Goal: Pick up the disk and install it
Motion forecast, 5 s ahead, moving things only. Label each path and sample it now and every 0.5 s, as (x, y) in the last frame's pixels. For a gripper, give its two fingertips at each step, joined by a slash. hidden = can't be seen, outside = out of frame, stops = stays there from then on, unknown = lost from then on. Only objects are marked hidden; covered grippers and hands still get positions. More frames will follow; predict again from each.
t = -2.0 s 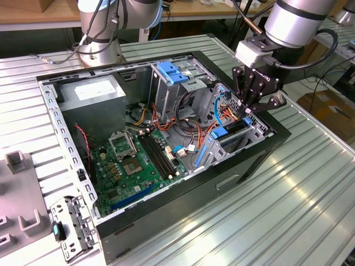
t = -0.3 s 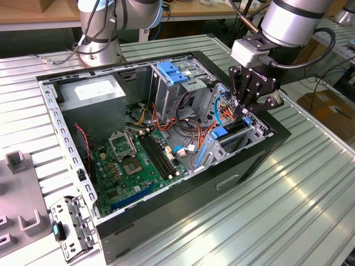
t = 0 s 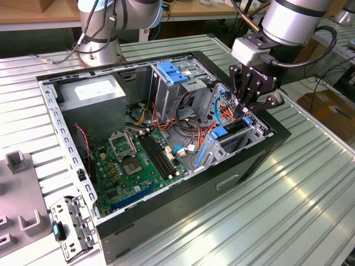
gripper: (240, 114)/(240, 114) (244, 106)/(244, 106) (249, 98)/(249, 98) (250, 96)/(250, 97) (250, 97)/(250, 97) (249, 96)/(249, 96) (246, 93)/(246, 93) (241, 91)/(241, 91) (238, 91)/(239, 91) stops

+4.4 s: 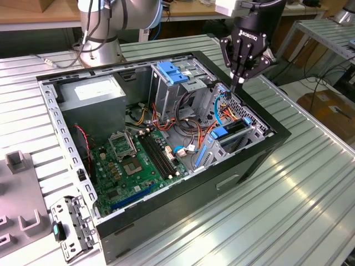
gripper: (236, 90)/(236, 90) (238, 92)/(238, 92) (233, 91)/(233, 92) (229, 91)/(229, 91) (227, 91)/(227, 91) (227, 91)/(227, 91) (227, 92)/(227, 92) (228, 92)/(228, 92) (229, 92)/(229, 92) (227, 91)/(231, 93) (225, 89)/(230, 91)

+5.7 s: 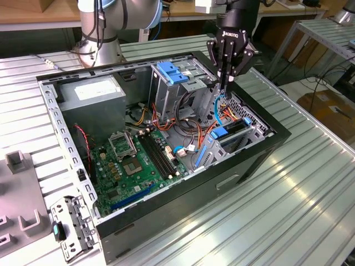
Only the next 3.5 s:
gripper: (225, 89)/(229, 91) (224, 92)/(228, 94) (224, 95)/(228, 97) (225, 95)/(227, 96) (225, 96)/(227, 97) (226, 97)/(228, 98) (228, 100)/(230, 101) (231, 104)/(233, 105)

